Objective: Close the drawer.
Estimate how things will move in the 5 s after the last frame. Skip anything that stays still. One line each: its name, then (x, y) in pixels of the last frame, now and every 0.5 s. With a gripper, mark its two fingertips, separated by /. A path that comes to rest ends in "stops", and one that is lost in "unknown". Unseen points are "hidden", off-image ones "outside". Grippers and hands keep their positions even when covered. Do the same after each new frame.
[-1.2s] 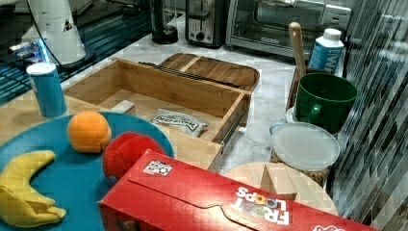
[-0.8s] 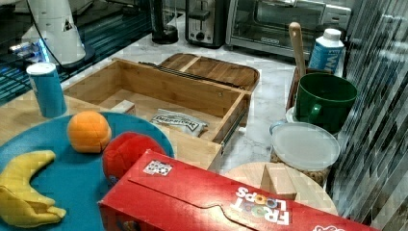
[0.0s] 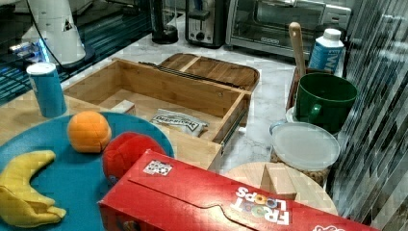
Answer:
wooden drawer with black handle: (157, 107) (157, 107) (157, 107) (156, 108) (154, 109) (152, 110) (148, 114) (139, 122) (124, 137) (115, 145) (115, 145)
black robot gripper: outside outside outside outside outside outside (181, 82)/(184, 83) (171, 89)/(175, 90) (160, 107)/(164, 108) (149, 121)/(153, 122) (150, 121)/(154, 123)

